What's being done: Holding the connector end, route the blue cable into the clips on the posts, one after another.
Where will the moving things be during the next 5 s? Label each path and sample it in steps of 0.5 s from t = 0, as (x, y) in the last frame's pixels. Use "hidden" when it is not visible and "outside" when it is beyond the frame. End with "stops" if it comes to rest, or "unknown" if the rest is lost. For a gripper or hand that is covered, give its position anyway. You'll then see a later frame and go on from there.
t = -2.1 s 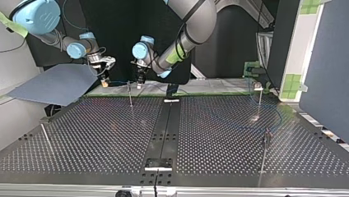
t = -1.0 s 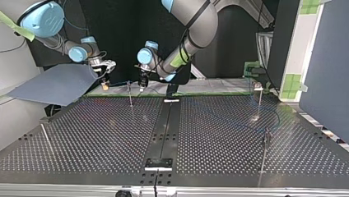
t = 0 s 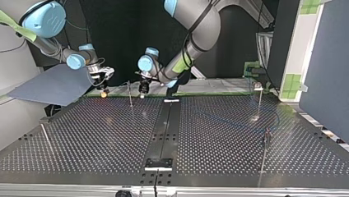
blue cable: (202, 113) (201, 115) (201, 115) (202, 110) (204, 109) stops
robot's left gripper: (142, 96) (145, 100) (145, 99) (146, 94) (139, 90) (137, 83) (134, 83) (133, 79) (133, 79) (133, 79) (129, 79)

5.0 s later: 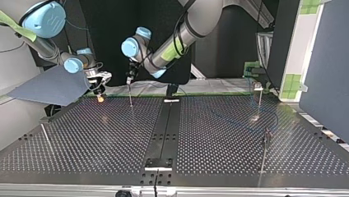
blue cable: (206, 107) (206, 107) (206, 107) (206, 107) (206, 107) (206, 107) (206, 107) (205, 108) (202, 108) (198, 108) (194, 108)
robot's left gripper: (129, 79) (129, 83) (130, 82) (135, 82) (142, 82) (150, 82) (159, 76) (169, 70) (176, 57) (185, 42) (195, 29)
robot's right gripper: (103, 97) (102, 97) (102, 97) (103, 97) (103, 98) (104, 98) (104, 98) (101, 98) (97, 98) (91, 100) (80, 105)

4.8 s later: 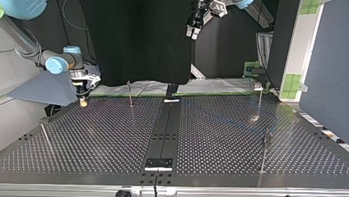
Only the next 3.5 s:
robot's left gripper: (191, 34) (199, 25) stops
robot's right gripper: (85, 102) (74, 111) (80, 108) stops

